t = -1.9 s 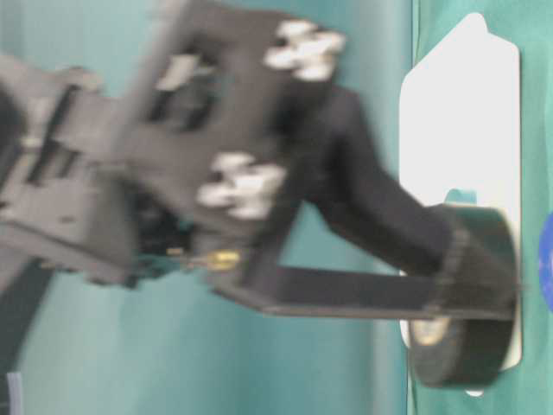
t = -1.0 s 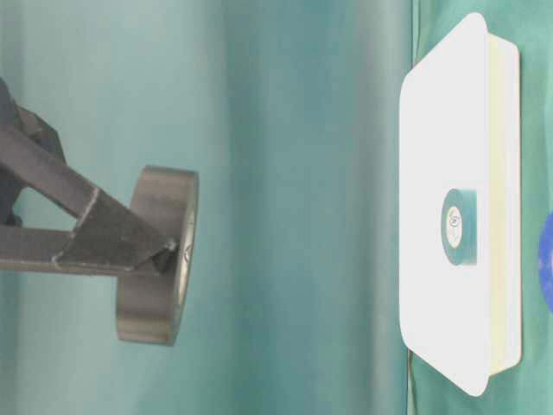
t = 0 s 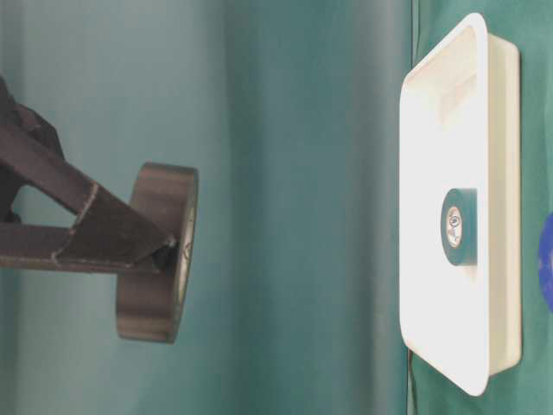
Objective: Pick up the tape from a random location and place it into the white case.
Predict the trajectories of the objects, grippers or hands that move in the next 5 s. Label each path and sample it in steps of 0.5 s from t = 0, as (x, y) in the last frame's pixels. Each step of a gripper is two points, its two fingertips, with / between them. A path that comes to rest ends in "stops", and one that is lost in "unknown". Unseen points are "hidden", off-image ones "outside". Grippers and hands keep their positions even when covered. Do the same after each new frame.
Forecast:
black tape roll: (157, 252) (191, 246) (233, 218) (239, 195) (251, 148) (293, 134) (341, 130) (407, 126) (448, 125) (453, 127) (467, 125)
right gripper: (174, 245)/(178, 243) (207, 249)/(208, 243) (248, 229)/(246, 224) (254, 210)/(251, 206) (267, 161)/(264, 160) (310, 147)/(306, 146) (359, 141)/(353, 142) (429, 137)/(421, 136) (473, 135)/(463, 133) (469, 138)/(458, 136) (463, 140)/(453, 138)

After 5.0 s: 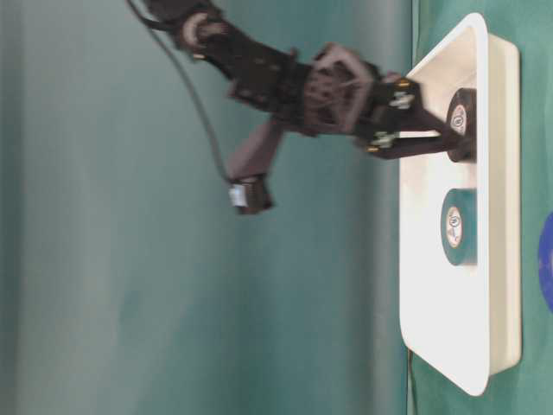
right gripper: (463, 140)/(453, 138) (405, 135)/(397, 134) (347, 130)/(342, 130) (300, 127)/(297, 129) (297, 131)/(290, 139) (250, 95)/(237, 111) outside outside outside outside outside

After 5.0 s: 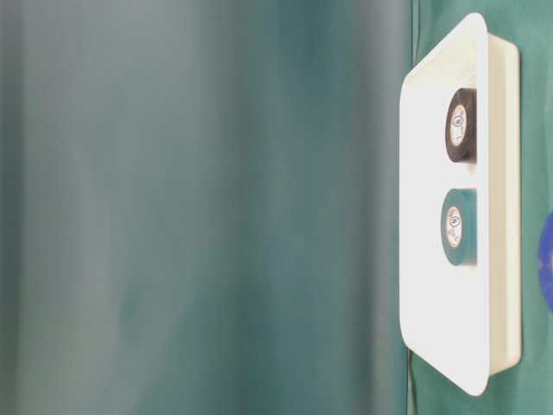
left gripper: outside outside (185, 316)/(172, 312) (176, 247)/(161, 242) (206, 220)/(189, 207) (262, 243)/(244, 219) (290, 261)/(272, 232) (312, 277)/(293, 245) (390, 285)/(357, 254) (481, 291)/(429, 263) (551, 300)/(507, 272)

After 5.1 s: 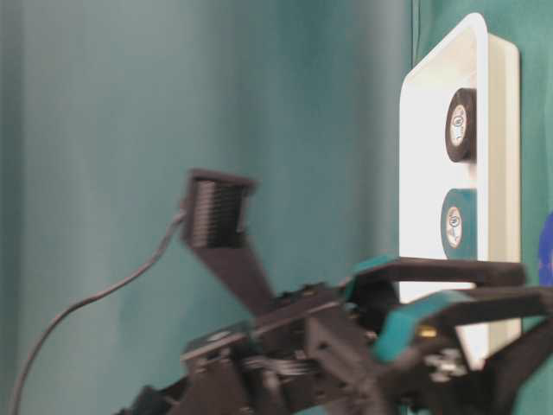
blue tape roll: (551, 263) (551, 263) (551, 263) (550, 278) (551, 278) (551, 279) (551, 280) (549, 281) (483, 273) (347, 266) (210, 278)
left gripper: (551, 303)/(524, 273) (551, 307)/(551, 268) (551, 304)/(551, 266) (551, 322)/(551, 285) (551, 313)/(551, 286) (551, 303)/(551, 289) (551, 302)/(551, 288) (551, 301)/(551, 287) (504, 285)/(494, 273) (370, 277)/(358, 266) (220, 292)/(214, 281)

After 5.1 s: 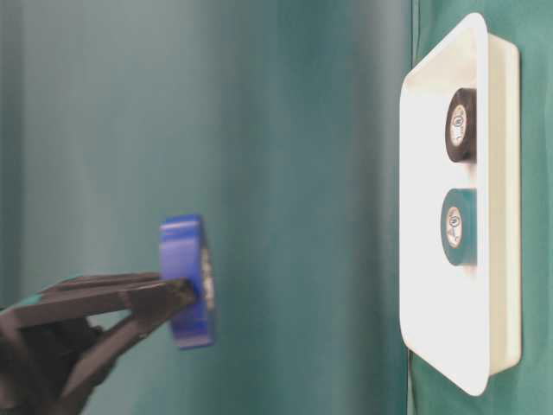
blue tape roll: (188, 282) (172, 288) (172, 288) (176, 284) (201, 290) (214, 299) (245, 296) (276, 293) (322, 292) (428, 297) (447, 299)
left gripper: (195, 296)/(190, 285) (175, 303)/(171, 292) (175, 303)/(171, 292) (180, 295)/(176, 285) (207, 289)/(204, 283) (220, 293)/(217, 287) (253, 290)/(250, 284) (286, 287)/(282, 282) (335, 285)/(329, 280) (447, 290)/(438, 284) (464, 293)/(453, 286)

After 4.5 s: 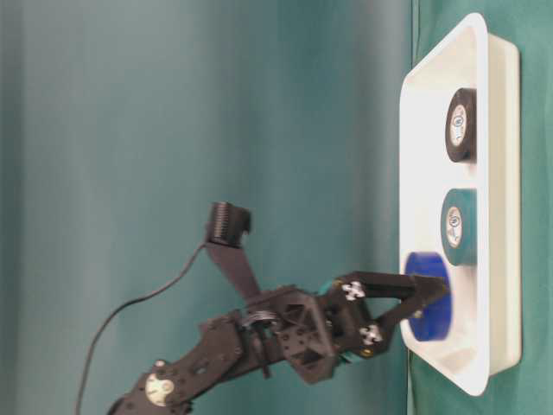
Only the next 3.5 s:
blue tape roll: (429, 297) (447, 299) (465, 301) (476, 302) stops
left gripper: (448, 290)/(439, 284) (464, 293)/(454, 286) (480, 296)/(468, 288) (478, 298)/(466, 290) (407, 293)/(399, 288) (294, 295)/(288, 289) (257, 298)/(251, 289) (244, 298)/(240, 279)

